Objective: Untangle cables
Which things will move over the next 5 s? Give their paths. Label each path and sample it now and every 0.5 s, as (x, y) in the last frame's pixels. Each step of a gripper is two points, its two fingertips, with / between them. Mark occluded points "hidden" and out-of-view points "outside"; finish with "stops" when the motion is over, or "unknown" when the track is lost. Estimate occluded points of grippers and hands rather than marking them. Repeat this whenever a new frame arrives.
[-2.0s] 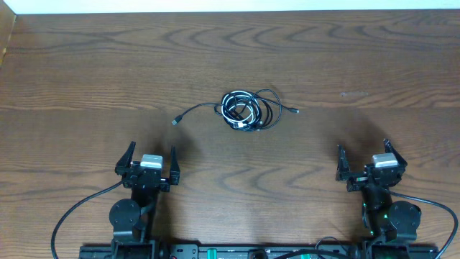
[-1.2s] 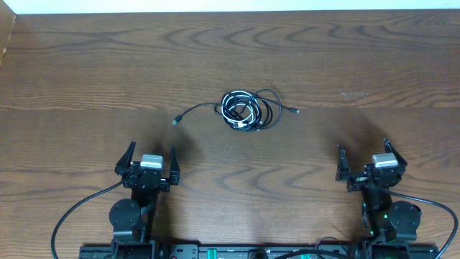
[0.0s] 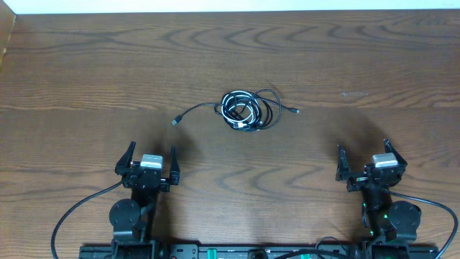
robot's left gripper: (137, 144)/(174, 150) (137, 144)/(174, 150) (137, 144)/(174, 150) (137, 144)/(174, 150) (135, 140)/(173, 145) (137, 121)/(174, 126) (137, 102)/(174, 106) (155, 81)/(188, 84) (202, 104)/(224, 98) (220, 121)/(233, 114) (229, 123)/(230, 122)
robot's right gripper: (341, 146)/(382, 141) (341, 146)/(383, 141) (342, 146)/(384, 141) (342, 146)/(383, 141) (340, 141)/(381, 135) (336, 118)/(377, 108) (324, 94)/(359, 79) (323, 66)/(357, 53) (322, 71)/(349, 62) (320, 75)/(346, 68) (320, 76)/(346, 69)

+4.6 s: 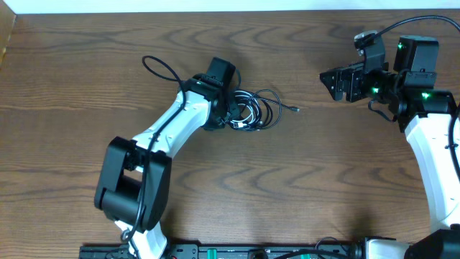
black cables: (246, 111) (252, 112) (254, 105) (253, 103) (257, 107) (293, 104) (291, 111) (291, 118) (293, 117) stops
white cable: (240, 110) (245, 111) (248, 102) (248, 100) (251, 104) (283, 102) (281, 110) (289, 120) stops
robot's left gripper: (220, 122)/(233, 115) (229, 123)/(230, 122) (239, 87)/(241, 87) (237, 92)/(239, 92) (233, 97)/(234, 97) (222, 99)/(224, 99) (229, 95)/(231, 95) (228, 105)/(248, 105) (266, 96)/(281, 96) (281, 112)/(293, 113) (277, 110)/(288, 111)
robot's right gripper: (320, 76)/(346, 68) (320, 76)/(346, 69) (283, 77)/(307, 66) (264, 91)/(284, 76) (259, 101)/(260, 100) (369, 83)/(369, 83) (335, 85)/(335, 85) (316, 98)/(316, 98) (319, 99)/(320, 99) stops

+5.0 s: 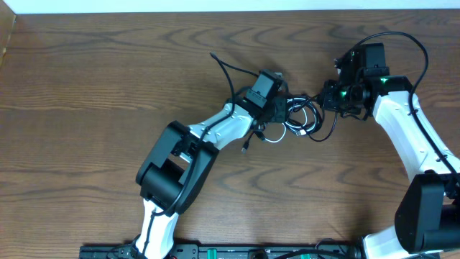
black cables: (295, 117) (299, 117) (286, 120) (276, 103) (266, 86) (250, 100) (258, 106) (253, 106) (251, 112) (256, 111) (283, 101)
white cable: (292, 119) (296, 117) (285, 121) (279, 110) (273, 100) (249, 113) (259, 116) (252, 117) (250, 124) (257, 120) (287, 104)
robot's left gripper: (277, 110)/(288, 111) (283, 110)/(287, 110) (278, 102)/(279, 102) (255, 74)/(256, 74) (234, 36)/(235, 36) (247, 51)/(247, 51) (247, 51)/(248, 51) (247, 51)/(248, 51) (247, 51)/(248, 51) (247, 51)/(248, 52) (235, 69)/(239, 70)
robot's right gripper: (319, 100)/(321, 100) (318, 99)/(322, 100) (320, 99)/(323, 99) (323, 100)/(323, 100) (318, 123)/(326, 124) (298, 89)/(317, 89) (263, 89)/(277, 87) (263, 93)/(270, 93) (259, 102)/(267, 101) (261, 111)/(261, 111) (305, 76)/(305, 76)

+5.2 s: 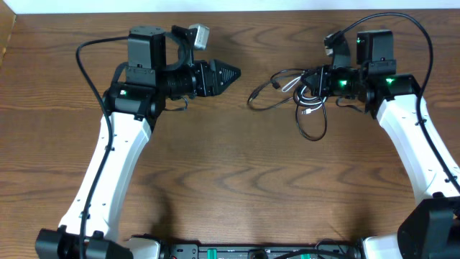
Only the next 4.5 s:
black cables: (300, 95) (288, 82) (288, 81) (288, 81) (282, 87) (281, 101) (282, 104) (282, 104) (283, 103) (290, 103)
white cable: (306, 94) (296, 81) (296, 80) (296, 79) (289, 83) (286, 97) (287, 100) (287, 101) (288, 101) (294, 101)
robot's left gripper: (225, 72)/(240, 73) (235, 85)/(253, 84) (237, 85)/(255, 84) (237, 85)/(255, 84) (236, 83)/(254, 82) (238, 84)/(256, 83) (267, 104)/(285, 106) (265, 105)/(278, 106) (265, 100)/(275, 101) (277, 101)/(286, 103)
robot's right gripper: (300, 79)/(300, 79) (309, 77)/(317, 78) (306, 72)/(313, 74) (304, 65)/(311, 67) (293, 70)/(293, 70) (293, 77)/(293, 77) (293, 81)/(293, 81) stops

